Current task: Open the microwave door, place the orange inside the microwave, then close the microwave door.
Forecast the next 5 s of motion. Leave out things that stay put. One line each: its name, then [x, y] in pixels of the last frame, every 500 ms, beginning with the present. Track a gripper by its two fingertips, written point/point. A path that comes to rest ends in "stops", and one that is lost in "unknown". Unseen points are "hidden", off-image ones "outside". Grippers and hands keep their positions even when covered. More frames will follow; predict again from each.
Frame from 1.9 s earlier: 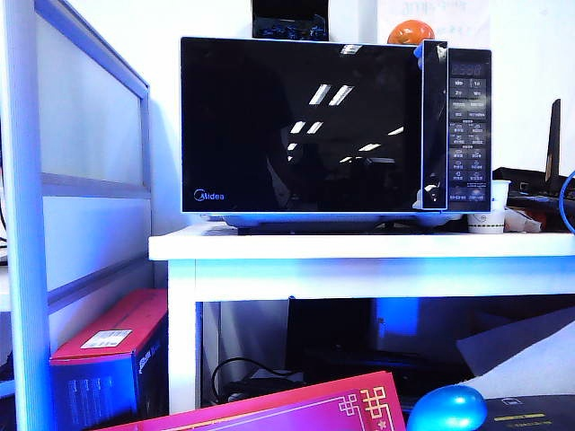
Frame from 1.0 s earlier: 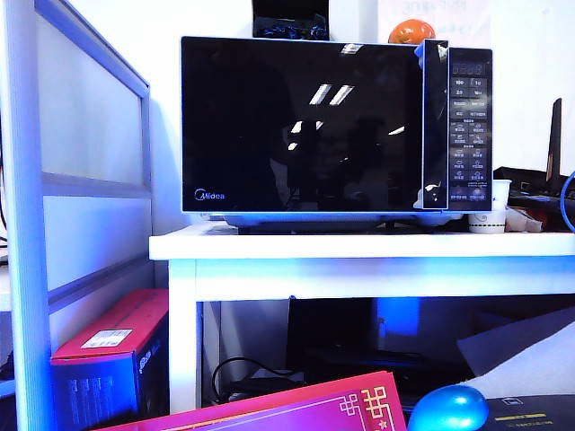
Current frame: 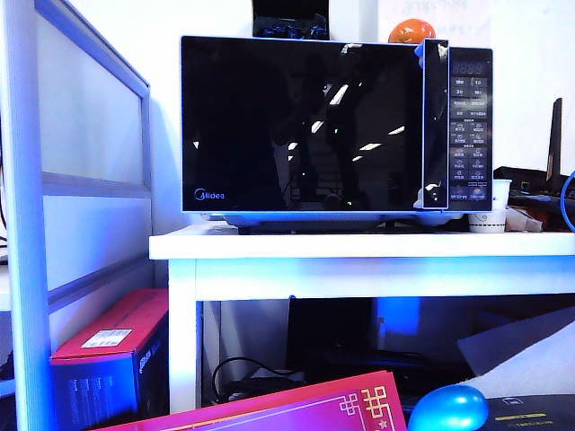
right gripper: outside outside outside outside outside outside outside [409, 36]/[463, 43] [405, 55]/[457, 60] [408, 65]/[446, 67] [413, 74]/[445, 72]

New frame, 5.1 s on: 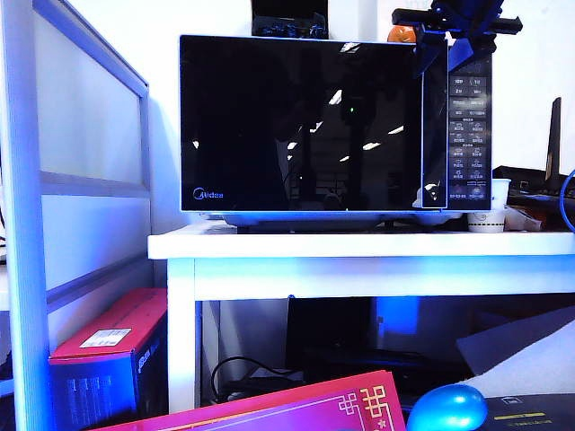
left gripper: outside outside outside outside outside [369, 50]/[386, 44] [416, 39]/[449, 23] [421, 78]/[455, 65] [435, 67]/[467, 49] [444, 53]/[475, 30] [415, 75]/[450, 62]
right gripper: [414, 76]/[445, 74] [416, 60]/[452, 60] [416, 27]/[465, 33] [421, 5]/[479, 6] outside outside outside outside outside outside outside

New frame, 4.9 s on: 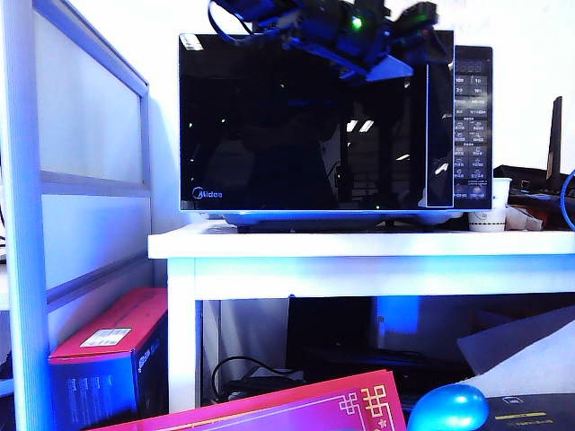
black microwave door: [316, 123] [316, 123] [319, 121] [321, 120] [323, 119] [324, 116] [325, 115] [325, 114] stops
left gripper: [413, 74]/[448, 61] [426, 87]/[464, 70] [438, 88]/[477, 67] [440, 56]/[471, 34] [442, 37]/[467, 14] [448, 43]/[479, 21] [445, 22]/[488, 33] [435, 5]/[480, 38] [431, 0]/[473, 37] outside outside

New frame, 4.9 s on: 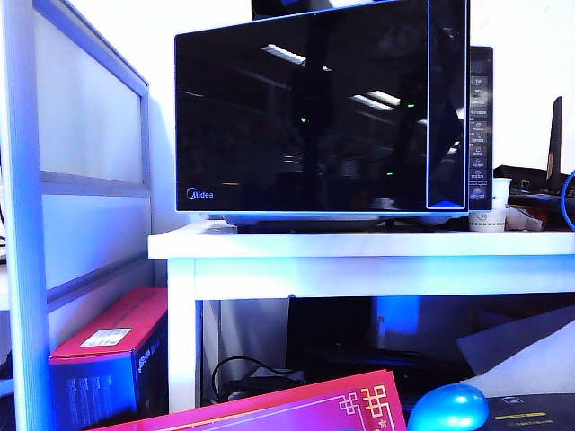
black microwave door: [327, 111] [328, 109] [328, 107] [327, 106] [327, 106] [327, 106] [327, 106] [324, 105] [320, 103] [255, 96] [133, 94]
left gripper: outside outside outside outside outside outside outside outside outside [307, 13]/[363, 38] [162, 21]/[215, 41]

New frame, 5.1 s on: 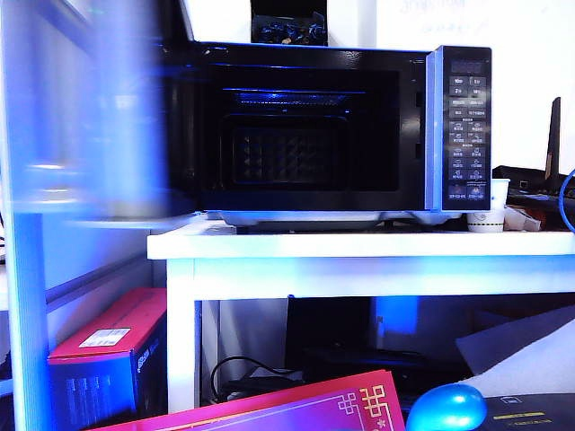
black microwave door: [115, 93] [266, 97] [302, 99] [309, 101] [311, 101] [288, 97] [255, 95] [259, 95] [267, 96] [273, 96] [275, 96]
orange: hidden [405, 0] hidden hidden hidden [373, 20] [378, 47] [375, 96] [359, 129] [350, 136] hidden
right gripper: outside [385, 0]/[425, 0] outside outside outside [347, 18]/[389, 22] [350, 49]/[395, 47] [345, 99]/[392, 92] [332, 131]/[376, 125] [325, 138]/[367, 133] [319, 156]/[360, 153]

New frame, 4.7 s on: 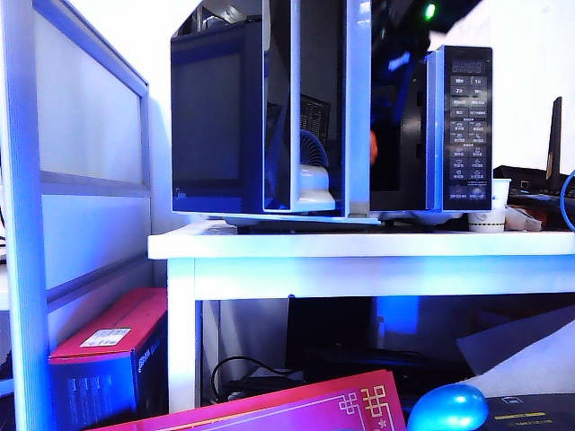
black microwave door: [275, 96] [275, 96] [275, 96] [276, 96] [277, 96] [276, 96] [276, 96] [276, 94] [282, 95] [290, 98] [298, 99]
right gripper: [323, 149]/[366, 145] [314, 163]/[355, 161] [309, 174]/[348, 174] [305, 177]/[348, 178] [293, 173]/[344, 176] [292, 164]/[345, 168] [293, 155]/[345, 159] [295, 147]/[347, 150] [310, 92]/[364, 96] [322, 49]/[377, 54] outside

